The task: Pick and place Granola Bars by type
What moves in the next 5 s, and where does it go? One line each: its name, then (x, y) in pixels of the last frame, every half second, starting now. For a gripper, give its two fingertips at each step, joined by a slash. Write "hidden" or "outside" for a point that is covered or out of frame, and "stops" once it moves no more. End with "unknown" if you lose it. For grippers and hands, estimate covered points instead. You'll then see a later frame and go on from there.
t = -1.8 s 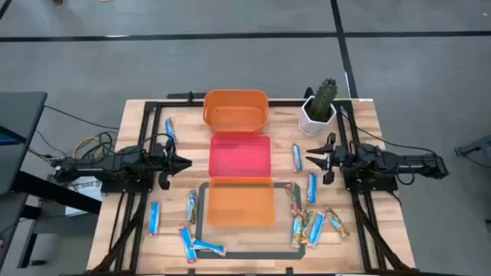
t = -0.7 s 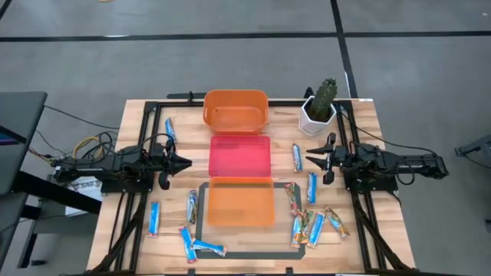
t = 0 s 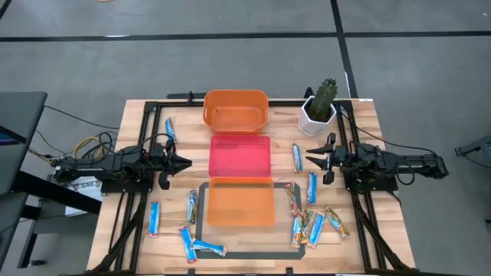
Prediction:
robot's left gripper: (192, 162)/(192, 164) (192, 162)/(192, 164) (191, 166)/(191, 167) (191, 156)/(191, 158) (199, 138)/(200, 139) (214, 136)/(215, 138) (191, 129)/(193, 130) (158, 130)/(161, 131) (158, 131)/(165, 131) (167, 137)/(173, 136) (169, 136)/(176, 135)

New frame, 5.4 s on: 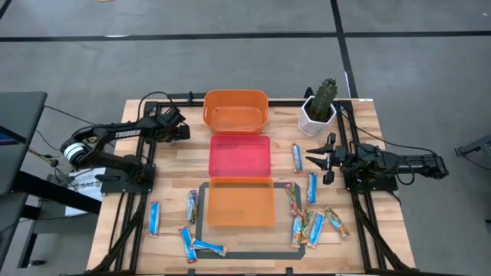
blue granola bar: (170, 131) (170, 131) (173, 120) (177, 107) (181, 93) (192, 90) (212, 89) (222, 92) (223, 101) (224, 111) (225, 116)
robot's left gripper: (171, 136)/(177, 136) (172, 136)/(176, 136) (178, 134)/(180, 134) (180, 121)/(182, 121) (184, 100)/(186, 100) (192, 100)/(194, 100) (212, 93)/(215, 93) (223, 94)/(225, 94) (223, 107)/(225, 107) (223, 118)/(226, 118) (221, 117)/(223, 117)

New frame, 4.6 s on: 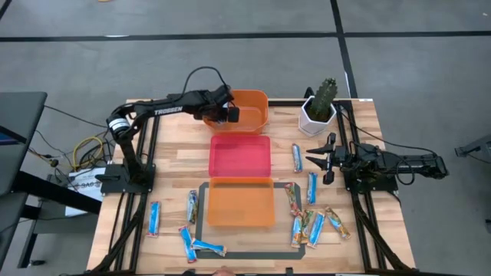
robot's left gripper: (222, 117)/(225, 117) (221, 118)/(224, 118) (221, 116)/(227, 116) (227, 110)/(234, 111) (237, 107)/(242, 113) (223, 149)/(223, 158) (190, 190)/(188, 200) (177, 193)/(178, 202) (175, 195)/(181, 199) (189, 199)/(196, 202) (189, 199)/(196, 201)

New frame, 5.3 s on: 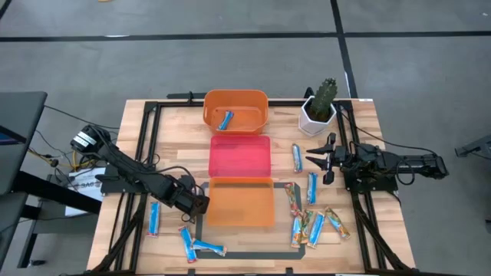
blue and brown granola bar: (192, 207) (192, 207) (191, 207) (191, 207) (191, 207) hidden (193, 176) (189, 150) (188, 141) (196, 136) (211, 112)
robot's left gripper: (190, 202)/(198, 205) (188, 203)/(199, 206) (188, 202)/(198, 205) (189, 201)/(194, 203) (192, 201)/(194, 202) (198, 195)/(199, 196) (198, 173)/(200, 173) (192, 148)/(194, 148) (189, 138)/(190, 138) (196, 133)/(198, 134) (214, 108)/(216, 109)

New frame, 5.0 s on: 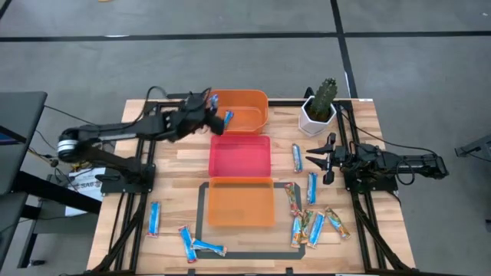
blue and brown granola bar: (211, 112) (232, 103) (233, 107) (235, 111) (237, 115) (240, 119) stops
robot's left gripper: (214, 108)/(216, 109) (235, 98)/(237, 99) (237, 108)/(239, 109) (235, 108)/(236, 109) (233, 107)/(236, 109) (233, 107)/(237, 109) (236, 103)/(240, 105) (237, 109)/(241, 112) (214, 146)/(216, 150) (194, 174)/(196, 176) (184, 178)/(187, 180)

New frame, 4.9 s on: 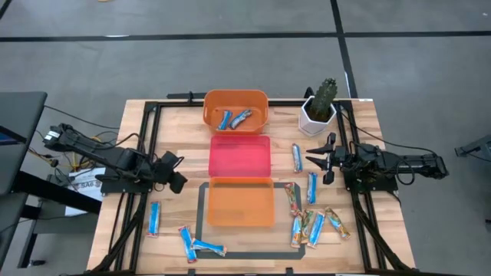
blue granola bar: (154, 219) (154, 219) (154, 219) (154, 219) (154, 219) (154, 219) (154, 220) (158, 219) (170, 211) (183, 204) (193, 195)
robot's left gripper: (185, 178)/(188, 180) (182, 181)/(184, 183) (178, 196)/(181, 199) (170, 210)/(174, 213) (149, 215)/(154, 218) (147, 215)/(156, 220) (151, 215)/(161, 219) (154, 215)/(163, 219) (161, 217)/(164, 219) (183, 209)/(185, 210) (200, 188)/(201, 188)

